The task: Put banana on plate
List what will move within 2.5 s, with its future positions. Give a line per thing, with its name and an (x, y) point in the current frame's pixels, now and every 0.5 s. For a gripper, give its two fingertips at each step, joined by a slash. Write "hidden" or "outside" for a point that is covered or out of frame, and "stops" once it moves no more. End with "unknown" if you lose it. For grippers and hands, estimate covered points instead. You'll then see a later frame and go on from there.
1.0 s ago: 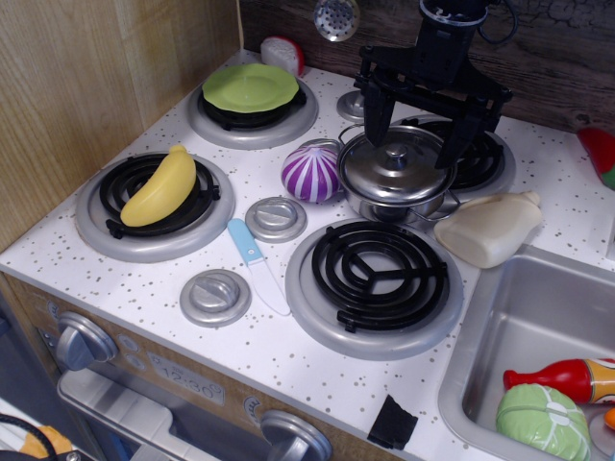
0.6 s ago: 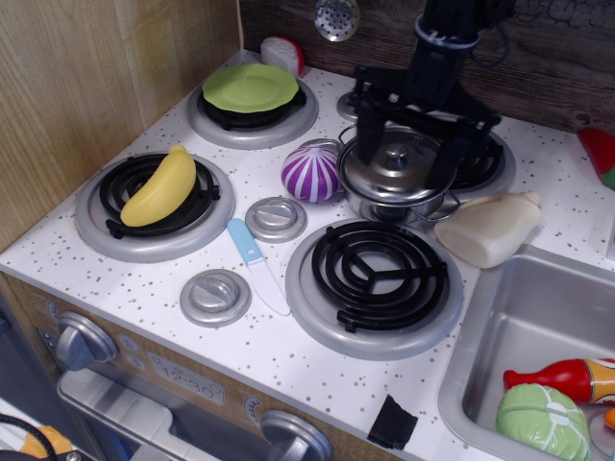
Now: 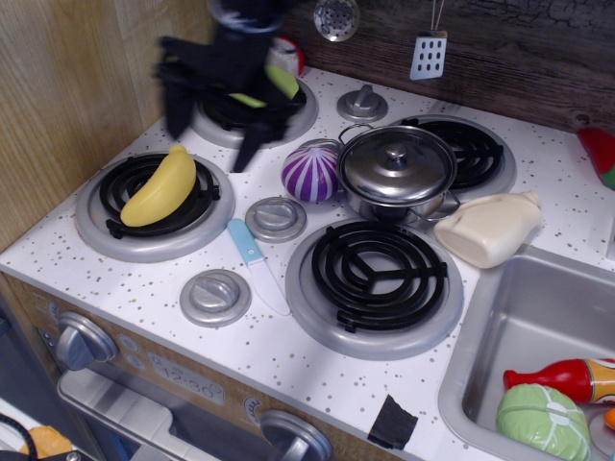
yellow toy banana: (161, 190) (161, 190) (161, 190) (167, 171) (204, 109) (238, 66)
black robot gripper: (175, 139)/(236, 172) (112, 171)/(171, 200) (124, 206)/(174, 227) (136, 186)/(176, 207) (175, 124)/(207, 145) (213, 79)/(236, 99)

